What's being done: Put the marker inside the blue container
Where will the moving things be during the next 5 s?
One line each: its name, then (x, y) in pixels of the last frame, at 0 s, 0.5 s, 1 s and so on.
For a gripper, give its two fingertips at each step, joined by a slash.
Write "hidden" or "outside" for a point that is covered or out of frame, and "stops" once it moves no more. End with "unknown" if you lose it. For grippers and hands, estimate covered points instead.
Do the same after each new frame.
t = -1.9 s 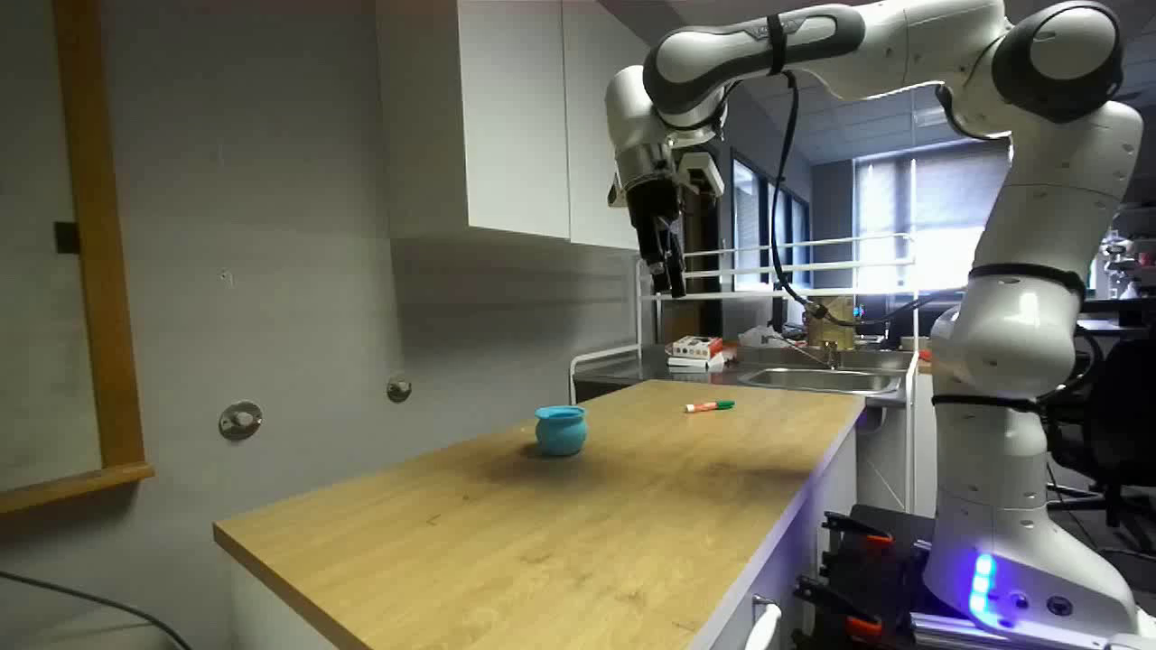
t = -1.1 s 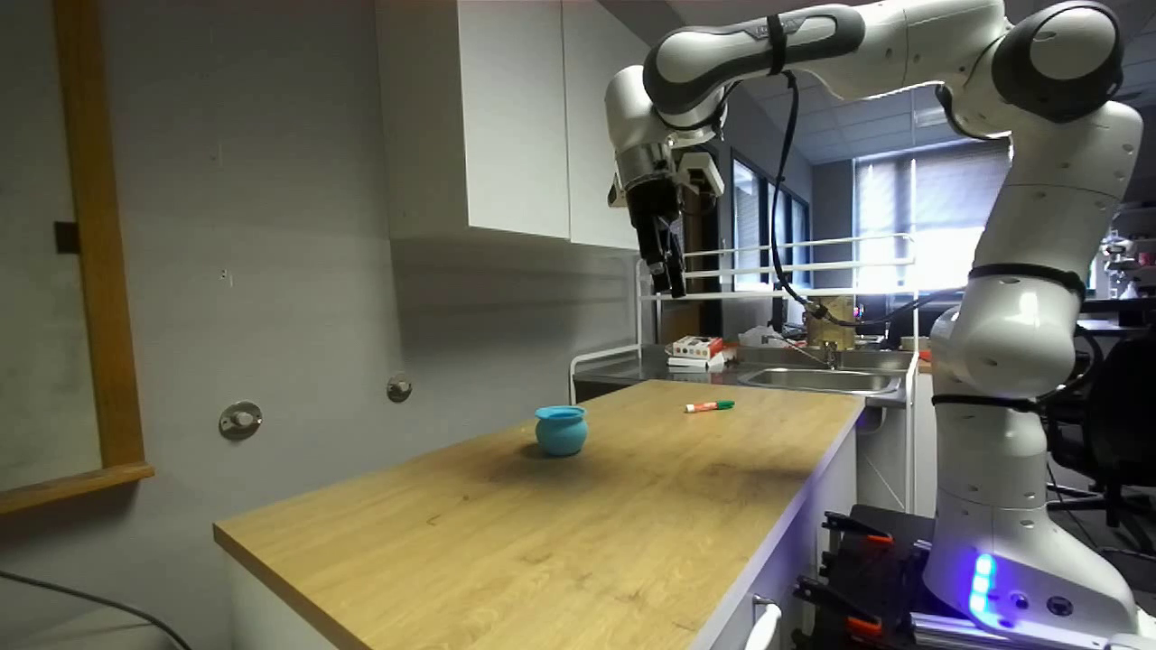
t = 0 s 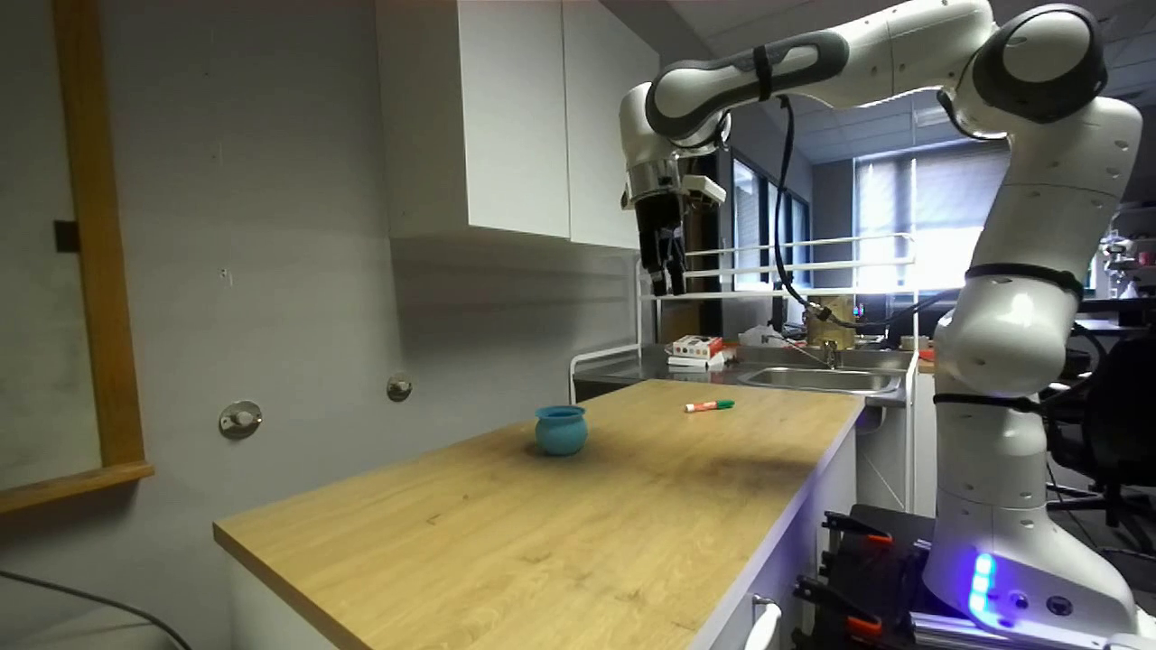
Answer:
gripper: (679, 294)/(662, 295) (690, 310)/(667, 310) (698, 334)/(673, 339) (729, 355)/(710, 369) (721, 377)/(708, 389) (718, 381)/(715, 390) (722, 389)/(725, 395) (698, 382)/(704, 387) (682, 370)/(690, 373) (694, 395)/(702, 397) (699, 404)/(706, 405)

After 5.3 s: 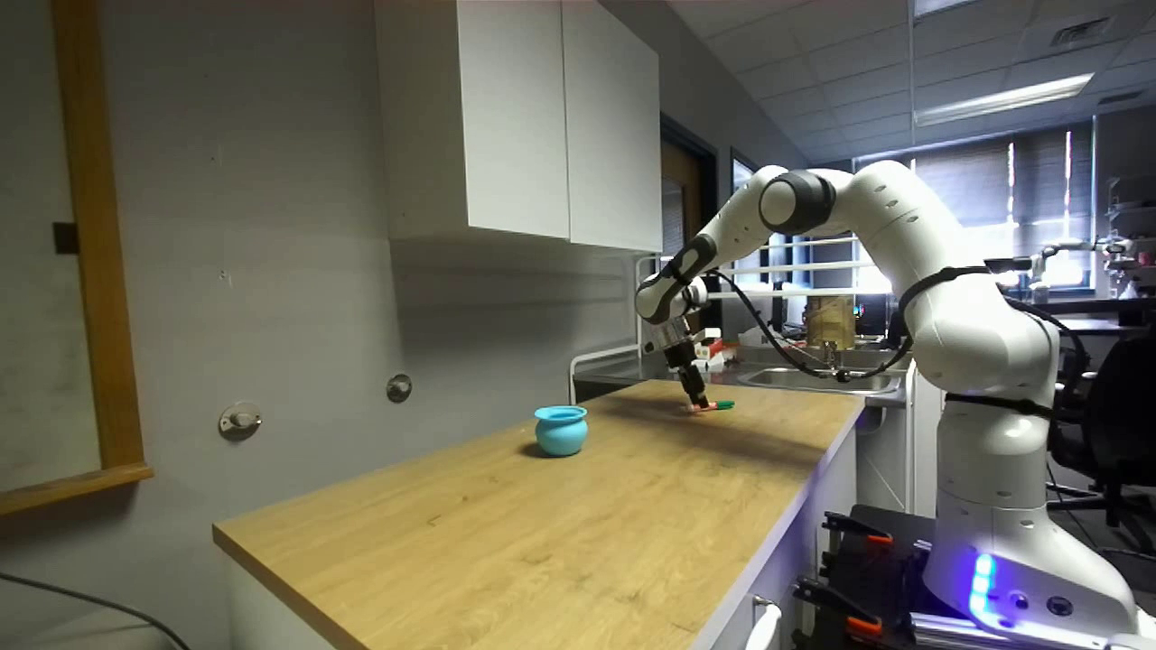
marker with green cap: (708, 406) (709, 406) (710, 406) (699, 401) (673, 391) (630, 376) (587, 363) (573, 367) (559, 371) (546, 376) (542, 385)
gripper: (699, 405)/(706, 406) (698, 407)/(702, 409) (697, 407)/(699, 408) (686, 404)/(687, 405) (660, 388)/(658, 389) (616, 368)/(611, 368) (572, 345)/(566, 345) (559, 332)/(553, 332) (552, 350)/(545, 351) (538, 356)/(531, 356) (535, 364)/(528, 365)

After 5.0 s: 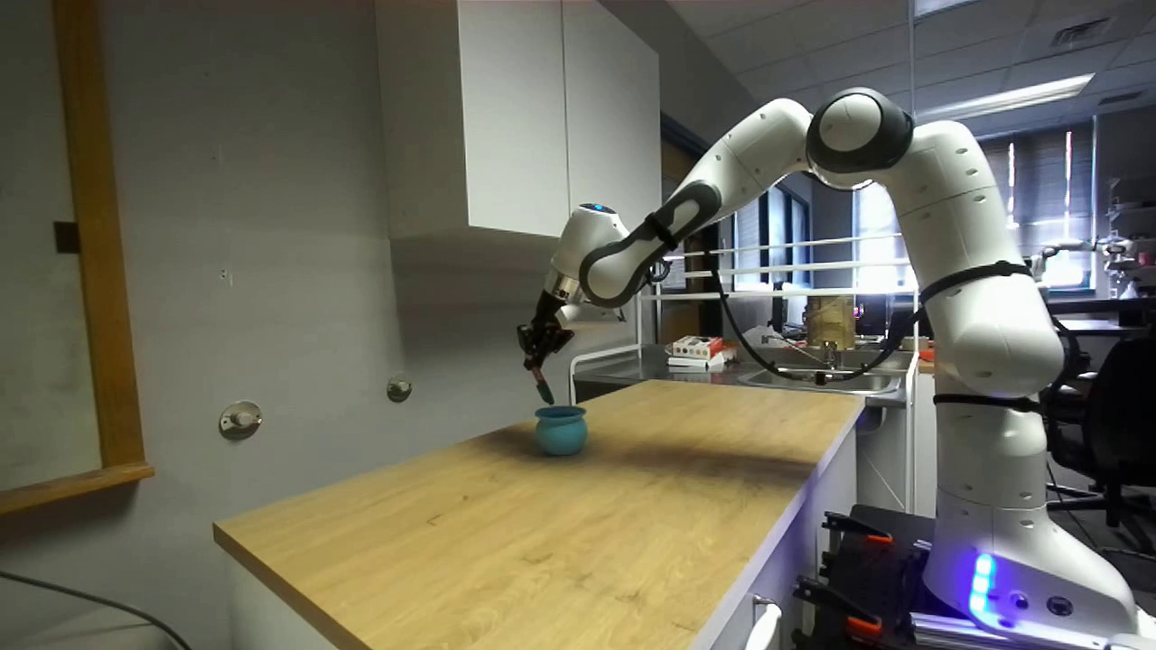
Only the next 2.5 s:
marker with green cap: (542, 385) (545, 385) (545, 390) (544, 398) (548, 405) (553, 412)
gripper: (535, 364)/(528, 365) (539, 364)/(532, 364) (532, 367)/(525, 368) (534, 374)/(526, 375) (548, 380)/(541, 381) (565, 366)/(542, 370)

